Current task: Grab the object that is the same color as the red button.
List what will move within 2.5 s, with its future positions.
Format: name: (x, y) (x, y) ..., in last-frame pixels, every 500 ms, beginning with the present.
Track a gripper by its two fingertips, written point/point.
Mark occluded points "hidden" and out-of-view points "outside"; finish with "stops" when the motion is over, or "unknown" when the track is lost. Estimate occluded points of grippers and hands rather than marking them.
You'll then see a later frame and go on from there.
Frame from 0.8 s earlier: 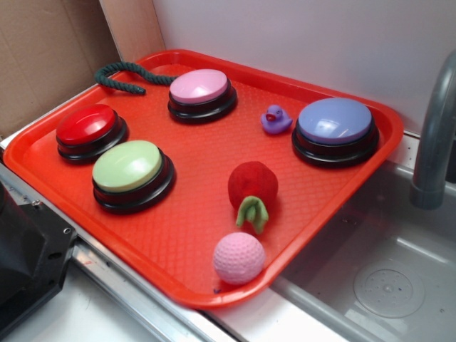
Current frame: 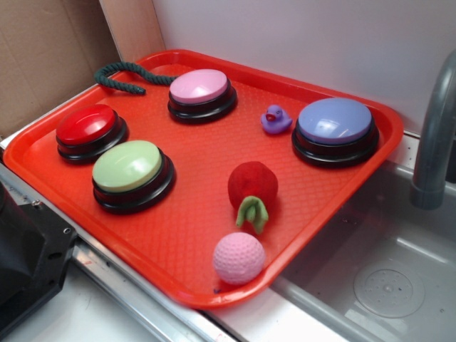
red plush radish with green leaves: (253, 193) (253, 193) (253, 193) (251, 193) (247, 192) (244, 191)
robot's right gripper: outside (193, 19)/(174, 50) (264, 103)/(210, 139) (305, 154)/(235, 177) (295, 185)/(233, 195) (280, 197)/(230, 197)

